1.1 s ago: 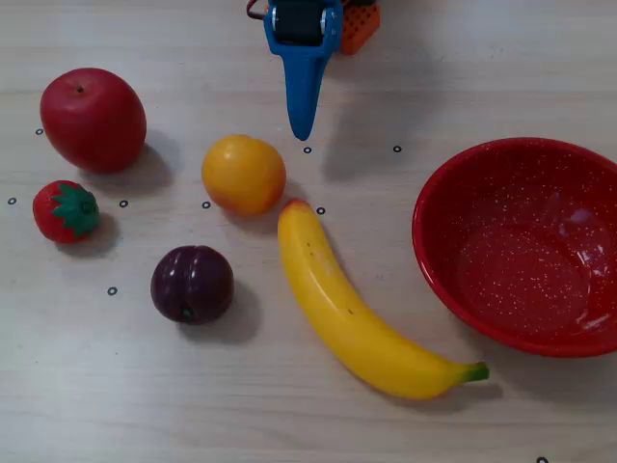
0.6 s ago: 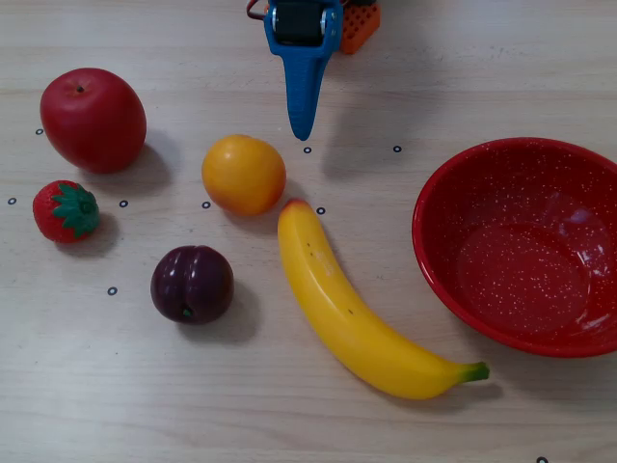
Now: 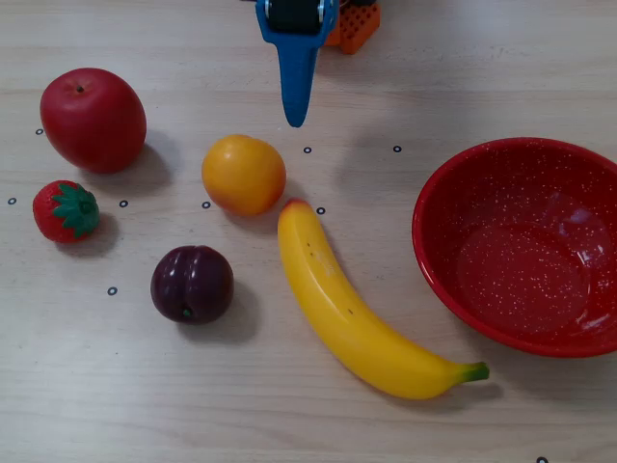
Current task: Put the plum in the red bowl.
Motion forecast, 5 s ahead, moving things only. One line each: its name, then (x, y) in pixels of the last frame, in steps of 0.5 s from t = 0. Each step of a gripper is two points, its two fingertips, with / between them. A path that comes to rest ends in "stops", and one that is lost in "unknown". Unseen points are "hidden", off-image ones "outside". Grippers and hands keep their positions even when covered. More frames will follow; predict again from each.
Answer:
dark purple plum: (192, 285) (192, 285) (192, 285) (192, 285) (192, 285) (192, 285) (192, 285) (192, 285) (198, 260) (207, 218) (217, 177)
blue gripper: (295, 126)/(297, 121) (250, 144)/(260, 117) (197, 221)/(225, 151) (166, 291)/(199, 203) (175, 320)/(198, 233) (181, 338)/(197, 253) (184, 340)/(197, 258) (186, 342)/(197, 262) (193, 317)/(204, 241) (203, 274)/(215, 202) (214, 231)/(225, 163)

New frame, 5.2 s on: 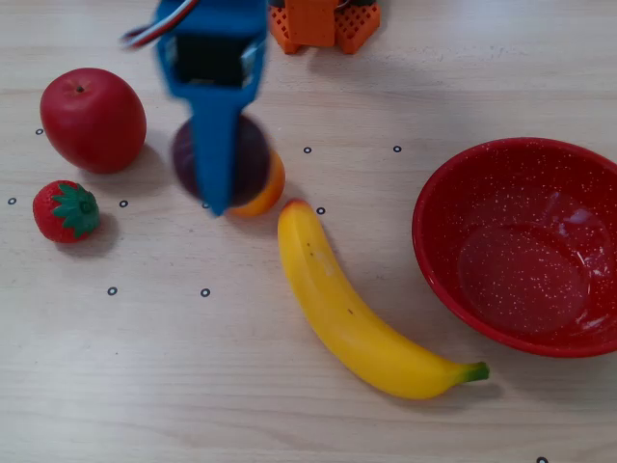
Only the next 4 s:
dark purple plum: (221, 160) (462, 73) (537, 158) (556, 258) (585, 279) stops
blue gripper: (218, 214)/(229, 148) (500, 116)/(444, 70) (573, 208)/(512, 158) (603, 237)/(515, 176) (489, 137)/(479, 132) (378, 41)/(374, 38) (320, 53)/(320, 49) (299, 93)/(300, 87) (303, 140)/(304, 133)

